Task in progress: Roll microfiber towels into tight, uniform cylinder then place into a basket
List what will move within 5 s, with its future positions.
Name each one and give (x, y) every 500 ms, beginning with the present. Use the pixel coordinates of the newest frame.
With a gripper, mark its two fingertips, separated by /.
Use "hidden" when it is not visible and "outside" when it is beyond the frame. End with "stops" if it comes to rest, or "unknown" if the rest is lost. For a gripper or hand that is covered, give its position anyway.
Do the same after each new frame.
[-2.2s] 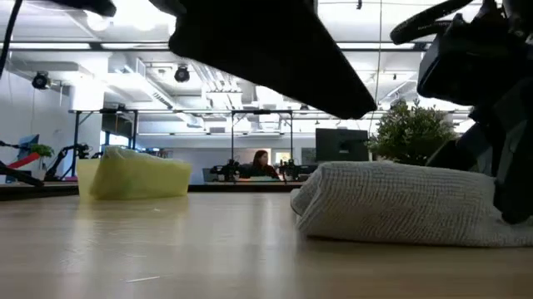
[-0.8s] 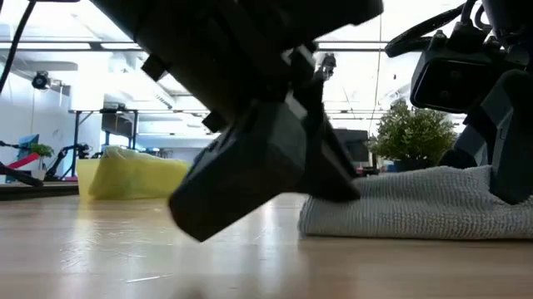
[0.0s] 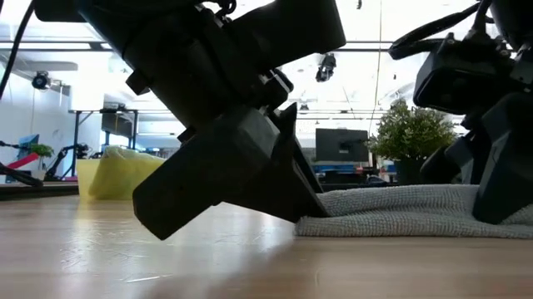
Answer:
gray microfiber towel: (429, 212) (433, 203) (433, 202) (429, 203) (429, 203) (429, 203) (428, 203) (422, 207) (408, 210) (406, 210) (406, 215)
left gripper: (326, 222)/(325, 203) (325, 222)/(322, 205) (314, 222)/(311, 206) (298, 223)/(297, 208) (297, 223)/(297, 208) (297, 223)/(297, 208) (297, 223)/(297, 208) (295, 224)/(295, 208) (281, 229)/(286, 212) (270, 232)/(281, 214) (261, 231)/(277, 212)
right gripper: (486, 220)/(466, 201) (505, 191)/(479, 179) outside outside outside outside (519, 164)/(529, 178) (480, 183)/(514, 192) (476, 186)/(502, 197) (484, 182)/(506, 194) (507, 182)/(518, 191)

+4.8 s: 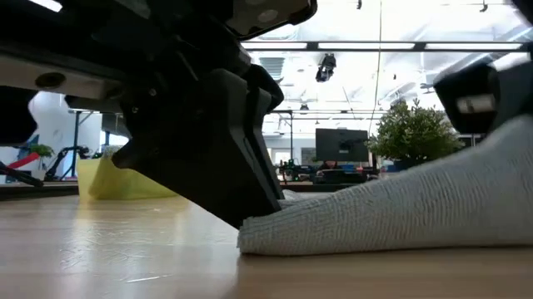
gray microfiber towel: (416, 208) (389, 221) (380, 213) (376, 206) (374, 202) (380, 203) (386, 205) (396, 210) (400, 208) (397, 203) (393, 203)
left gripper: (266, 232)/(281, 213) (245, 228)/(264, 209) (223, 201)/(255, 180) (266, 174)/(287, 160) (310, 160)/(317, 152) (296, 188)/(301, 178) (282, 215)/(285, 204) (290, 218)/(274, 208) (297, 216)/(266, 206) (292, 214)/(247, 205) (280, 212)/(228, 204)
right gripper: (500, 174)/(521, 187) (517, 192)/(511, 191) (528, 189)/(501, 184) (531, 195)/(498, 181) (531, 203)/(496, 179) (531, 203)/(496, 179) (531, 203)/(496, 179) (531, 203)/(507, 187) outside outside (523, 162)/(531, 187)

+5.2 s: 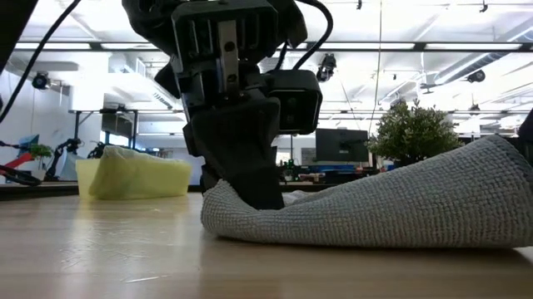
gray microfiber towel: (391, 203) (383, 209) (379, 213) (380, 215) (382, 216) (384, 216) (387, 212) (390, 208) (394, 205) stops
left gripper: (274, 211)/(222, 203) (277, 208)/(222, 203) (277, 209)/(222, 203) (281, 204)/(240, 198) (284, 199)/(257, 192) (290, 187)/(274, 180) (304, 144)/(292, 143) (317, 101)/(310, 105) (325, 85)/(316, 88) (316, 196)/(317, 155) (335, 245)/(339, 193)
right gripper: (523, 162)/(531, 187) (456, 185)/(504, 203) (445, 204)/(491, 212) (475, 204)/(497, 206) (505, 204)/(503, 200) (529, 203)/(508, 194) (530, 202)/(506, 189) (531, 200)/(505, 183) (531, 199)/(504, 179) stops

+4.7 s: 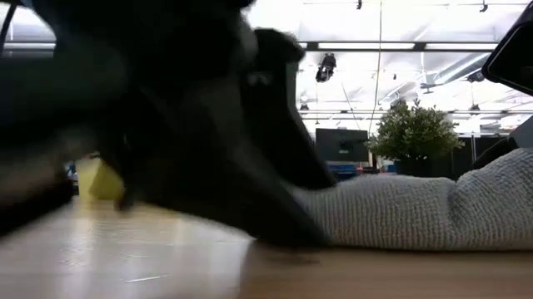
gray microfiber towel: (395, 208) (396, 208) (421, 213) (393, 208) (397, 194) (398, 188) (399, 191) (403, 202) (408, 221) (408, 232) (400, 206)
left gripper: (315, 244)/(329, 184) (348, 246)/(346, 199) (373, 228)/(348, 202) (321, 225)/(271, 208) (352, 181)/(251, 211) (357, 163)/(247, 212) (357, 168)/(247, 211) (368, 185)/(270, 210) (382, 214)/(321, 206) (354, 239)/(363, 199) (328, 179)/(348, 143)
right gripper: (531, 199)/(504, 179) (531, 199)/(504, 179) outside outside outside outside outside (511, 140)/(529, 191) outside outside outside

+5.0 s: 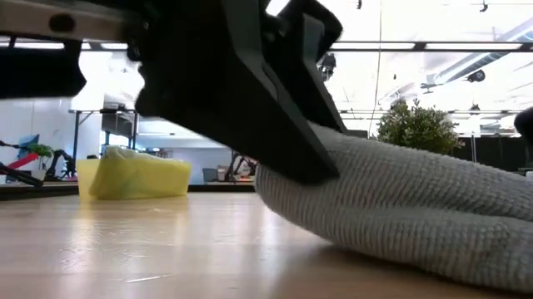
gray microfiber towel: (400, 206) (404, 193) (416, 199) (422, 197) (428, 196) (429, 195) (425, 192) (371, 176) (264, 141) (192, 119) (150, 122)
left gripper: (328, 179)/(348, 143) (321, 121)/(346, 110) (371, 37)/(329, 61) (399, 103)/(378, 81) (427, 170)/(427, 102) (440, 214)/(426, 136) (439, 244)/(407, 165) (352, 211)/(330, 156) (265, 145)/(251, 124) (198, 116)/(188, 105) (157, 125)/(148, 115)

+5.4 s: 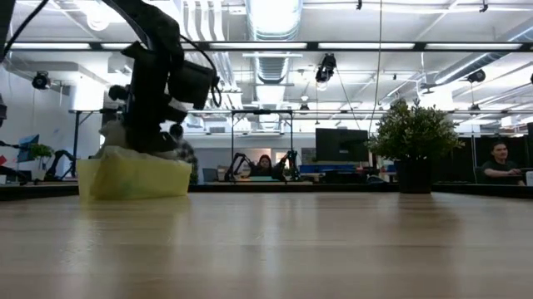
gray microfiber towel: (138, 148) (129, 148) (135, 164) (139, 163) (142, 163) (143, 164) (144, 163) (146, 163) (147, 164) stops
yellow plastic basket: (133, 177) (133, 177) (150, 178) (155, 178) stops
left gripper: (150, 161)/(140, 151) (133, 149)/(127, 143) (143, 173)/(132, 168) (151, 171)/(138, 166) (153, 170)/(140, 165) (149, 169)/(138, 164) (147, 164)/(138, 160) (150, 163)/(140, 159) (155, 153)/(143, 151) (155, 154)/(142, 153) (150, 167)/(138, 164)

